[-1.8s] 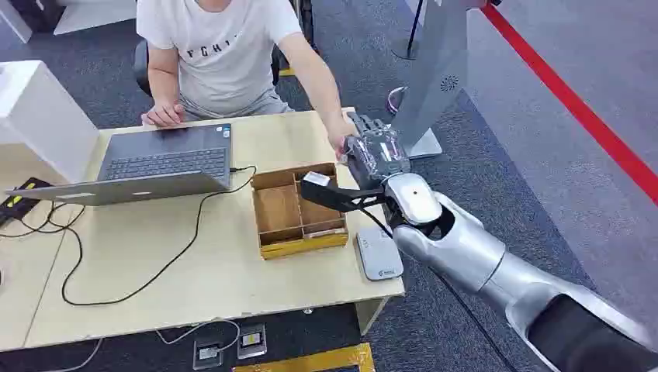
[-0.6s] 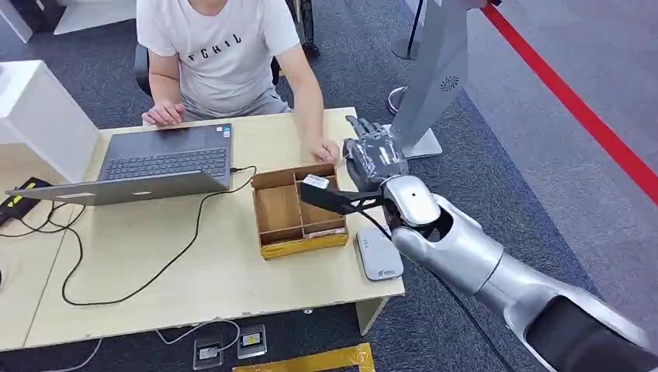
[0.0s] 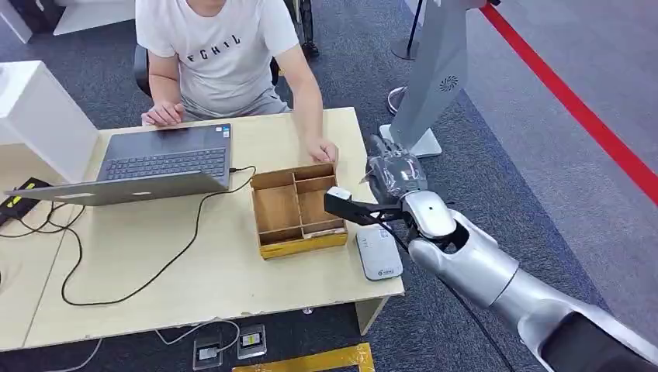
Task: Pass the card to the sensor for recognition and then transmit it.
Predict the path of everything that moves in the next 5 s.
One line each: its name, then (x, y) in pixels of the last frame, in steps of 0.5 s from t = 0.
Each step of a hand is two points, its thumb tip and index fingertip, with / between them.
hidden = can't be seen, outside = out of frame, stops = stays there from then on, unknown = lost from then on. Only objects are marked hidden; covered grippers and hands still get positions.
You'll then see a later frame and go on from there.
pale blue ID card: (368, 176) (373, 176) (372, 188) (371, 200) (367, 214) (364, 227) (363, 235) (364, 243) (379, 247) (383, 247) (385, 230)
robot hand: (370, 175)/(371, 138) (376, 175)/(377, 139) (375, 187)/(376, 150) (373, 199)/(373, 162) (369, 213)/(369, 174) (366, 225)/(364, 186) (365, 232)/(364, 194) (367, 240)/(367, 203) (382, 245)/(383, 211) (386, 244)/(390, 209) (389, 228)/(394, 189)

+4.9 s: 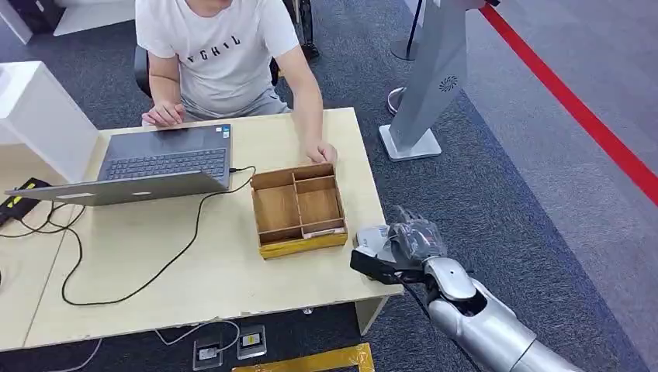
pale blue ID card: (386, 247) (382, 164) (371, 95) (334, 96) (315, 119) (314, 137) (310, 132) (294, 133) (279, 136) stops
robot hand: (390, 244)/(395, 208) (387, 164)/(391, 115) (376, 97)/(378, 36) (339, 99)/(332, 35) (320, 120)/(304, 65) (318, 137)/(302, 87) (314, 157)/(301, 101) (299, 168)/(299, 106) (286, 170)/(299, 110) (289, 196)/(305, 134) (301, 237)/(314, 170)
human hand on the left: (183, 109)/(179, 122) (182, 108)/(179, 122) (182, 108)/(179, 121) (182, 107)/(178, 121) (182, 107)/(178, 121) (182, 107)/(178, 121) (182, 107)/(178, 121) (182, 107)/(178, 121) (185, 101)/(183, 113) (197, 86)/(199, 95) (213, 67)/(220, 75)
human hand on the right: (315, 158)/(325, 161) (312, 156)/(323, 159) (313, 139)/(327, 142) (316, 94)/(338, 97) (308, 99)/(322, 106) (306, 110)/(317, 124) (303, 115)/(312, 125) (287, 125)/(295, 130) (274, 132)/(280, 141) (271, 131)/(276, 145) (271, 130)/(276, 146)

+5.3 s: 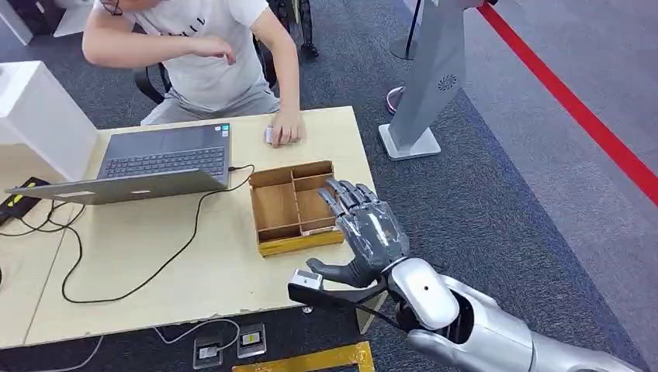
robot hand: (307, 262)/(320, 191) (327, 265)/(319, 195) (341, 260)/(331, 195) (339, 253)/(335, 188) (329, 258)/(326, 194) (321, 262)/(317, 200) (318, 263)/(314, 202) (318, 263)/(313, 204) (316, 264)/(312, 206) (313, 263)/(308, 207) (312, 259)/(307, 209)
human hand on the left: (222, 57)/(233, 63) (232, 59)/(242, 66) (236, 60)/(246, 67) (238, 76)/(245, 83) (227, 94)/(233, 103) (213, 105)/(221, 113) (213, 106)/(221, 114) (199, 111)/(203, 120) (171, 120)/(168, 128) (161, 122)/(157, 129) outside
human hand on the right: (271, 129)/(276, 146) (271, 128)/(277, 146) (271, 128)/(277, 145) (271, 129)/(277, 146) (266, 132)/(278, 148) (257, 133)/(277, 149) (257, 133)/(276, 149) (262, 136)/(276, 149) stops

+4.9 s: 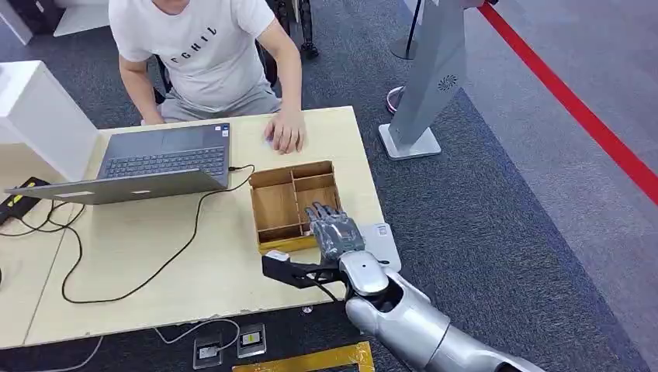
wooden compartment box: (299, 210) (299, 210) (299, 210) (299, 212) (300, 221) stops
robot hand: (311, 260)/(306, 209) (314, 254)/(307, 211) (314, 251)/(308, 213) (315, 246)/(310, 220) (315, 245)/(312, 228) (315, 243)/(312, 226) (317, 234)/(314, 212) (314, 219)/(312, 193) (312, 209)/(310, 180) (309, 200)/(307, 172) (303, 183)/(299, 159)
human hand on the right: (265, 137)/(277, 150) (265, 137)/(277, 150) (265, 137)/(277, 150) (265, 137)/(277, 150) (265, 137)/(277, 150) (265, 136)/(276, 150) (266, 135)/(276, 148) (267, 129)/(280, 141) (271, 128)/(286, 140) (277, 132)/(294, 143) (284, 137)/(299, 143)

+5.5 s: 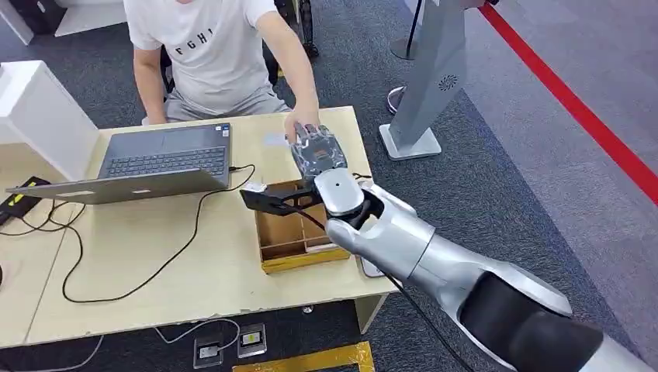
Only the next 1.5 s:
robot hand: (297, 165)/(292, 146) (294, 164)/(289, 145) (270, 172)/(283, 112) (390, 152)/(397, 116)
human hand on the right: (291, 142)/(303, 143) (289, 138)/(300, 142) (280, 108)/(290, 116) (277, 120)/(283, 129)

